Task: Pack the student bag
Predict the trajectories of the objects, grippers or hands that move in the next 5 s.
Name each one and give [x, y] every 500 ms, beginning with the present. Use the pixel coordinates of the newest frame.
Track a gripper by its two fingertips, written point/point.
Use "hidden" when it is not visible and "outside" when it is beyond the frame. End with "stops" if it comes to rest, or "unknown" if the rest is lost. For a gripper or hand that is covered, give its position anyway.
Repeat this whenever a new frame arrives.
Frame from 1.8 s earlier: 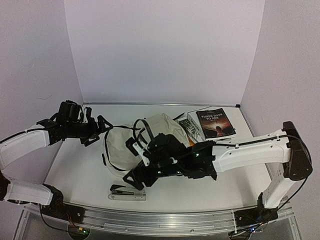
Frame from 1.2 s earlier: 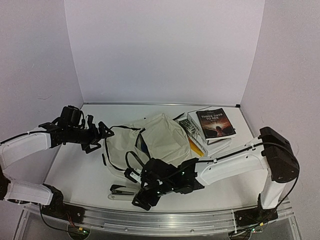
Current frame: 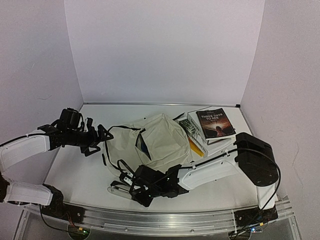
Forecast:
grey and black stapler: [126, 193] [124, 181] [136, 148] [137, 134] [135, 126] [134, 119] [135, 121] [121, 126] [118, 133] [121, 142] [130, 152]
left gripper: [114, 137]/[101, 149] [109, 124]/[98, 135] [113, 116]/[106, 125] [120, 113]/[113, 122] [127, 112]/[121, 120] [134, 111]/[128, 119] [135, 113]/[129, 121] [120, 120]/[114, 127] [116, 126]/[110, 134] [120, 136]/[114, 143] [130, 143]/[123, 150]
right gripper: [132, 195]/[139, 203] [132, 188]/[137, 193] [140, 156]/[142, 159] [140, 143]/[142, 146] [138, 136]/[140, 139] [136, 130]/[138, 133] [136, 131]/[138, 134] [138, 125]/[141, 129] [136, 135]/[140, 142] [139, 150]/[143, 157] [140, 150]/[145, 157]

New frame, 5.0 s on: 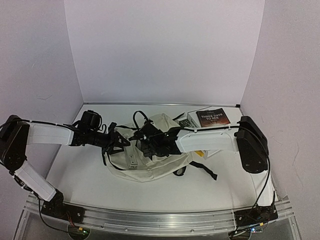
grey and black stapler: [130, 152] [142, 155] [144, 154] [147, 153] [145, 154] [144, 154] [144, 153] [148, 150] [152, 149] hidden hidden
cream backpack: [147, 149] [147, 149] [149, 150] [150, 151] [150, 152] [150, 152] [150, 152] [151, 152] [152, 152] [150, 154] [148, 156]
left gripper: [130, 144]/[124, 151] [143, 148]/[138, 154] [146, 146]/[140, 152] [148, 144]/[143, 151] [149, 145]/[142, 153] [147, 157]/[139, 163] [146, 162]/[140, 165] [151, 156]/[146, 159] [154, 151]/[149, 155] [147, 143]/[139, 148] [141, 136]/[130, 142]
right gripper: [141, 149]/[146, 157] [143, 145]/[146, 152] [146, 147]/[148, 152] [148, 149]/[150, 153] [149, 149]/[151, 153] [149, 149]/[151, 153] [149, 149]/[151, 153] [150, 149]/[152, 153] [152, 150]/[154, 153] [150, 153]/[152, 157] [148, 157]/[150, 161]

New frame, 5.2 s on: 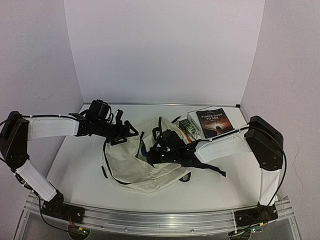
left gripper: [138, 134]/[127, 140] [135, 130]/[123, 139] [133, 130]/[121, 139] [131, 131]/[120, 140] [135, 130]/[124, 139] [139, 129]/[130, 138] [141, 130]/[132, 139] [144, 133]/[137, 140] [146, 135]/[141, 140] [149, 130]/[143, 136] [153, 129]/[143, 134]
right gripper: [147, 159]/[149, 163] [139, 144]/[143, 152] [142, 117]/[147, 124] [138, 126]/[141, 131] [139, 131]/[142, 136] [141, 136]/[143, 140] [142, 138]/[144, 141] [144, 138]/[146, 140] [144, 138]/[146, 141] [146, 132]/[149, 137] [159, 134]/[162, 141]

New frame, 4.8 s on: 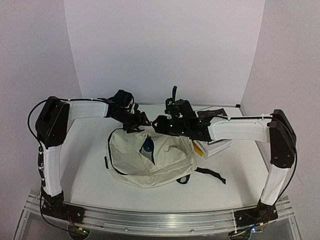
cream backpack: [151, 155] [151, 155] [151, 158] [149, 163] [149, 164] [149, 164] [148, 163] [147, 162] [145, 160] [145, 156] [144, 154]
left gripper: [151, 125]/[144, 130] [154, 134]/[142, 137] [145, 141]/[141, 141] [138, 145]/[135, 146] [138, 143]/[136, 145] [138, 141]/[137, 143] [138, 140]/[136, 142] [137, 138]/[135, 141] [135, 136]/[133, 139] [136, 133]/[134, 135] [136, 132]/[134, 134]
right gripper: [152, 124]/[155, 130] [167, 147]/[169, 152] [171, 151]/[172, 156] [166, 150]/[168, 153] [143, 138]/[149, 144] [143, 145]/[147, 149] [142, 145]/[144, 147] [142, 146]/[144, 148] [146, 153]/[148, 155] [152, 162]/[154, 164] [155, 167]/[156, 169]

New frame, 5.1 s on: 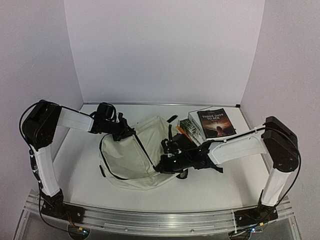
cream backpack: [144, 154] [138, 152] [133, 152] [130, 153] [130, 154] [132, 155] [132, 155] [134, 153] [139, 150] stops
left gripper: [135, 132]/[134, 134] [129, 131]/[127, 133] [124, 131]/[122, 134] [117, 135]/[115, 138] [113, 137]/[107, 141] [111, 134]/[100, 143] [104, 137]/[88, 147] [107, 141]/[93, 151] [111, 148]/[103, 155] [114, 154]/[108, 157] [115, 152]/[113, 154]
right gripper: [155, 169]/[157, 170] [154, 159]/[160, 164] [159, 162]/[164, 167] [163, 161]/[166, 164] [159, 140]/[163, 144] [156, 140]/[161, 145] [156, 165]/[163, 169] [169, 160]/[171, 163] [171, 149]/[174, 153] stops

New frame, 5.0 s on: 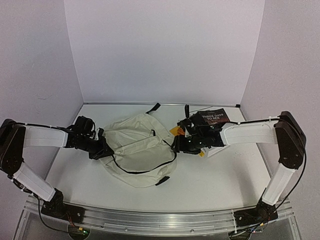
cream backpack: [139, 150] [144, 150] [145, 150] [145, 150] [145, 150] [145, 150] [145, 150] [145, 148] [143, 144] stops
left gripper: [114, 152]/[112, 155] [124, 151]/[122, 153] [125, 149]/[123, 151] [125, 148]/[123, 151] [125, 148]/[122, 150] [119, 142]/[108, 149] [109, 142]/[98, 148] [109, 140]/[103, 144] [111, 130]/[102, 135] [116, 130]/[104, 138] [122, 145]/[110, 154]
right gripper: [171, 147]/[176, 152] [164, 143]/[170, 150] [135, 155]/[146, 165] [122, 157]/[131, 166] [119, 154]/[122, 158] [120, 156]/[122, 159] [122, 158]/[124, 160] [125, 158]/[127, 160] [131, 159]/[133, 161] [131, 159]/[133, 161] [124, 159]/[126, 161]

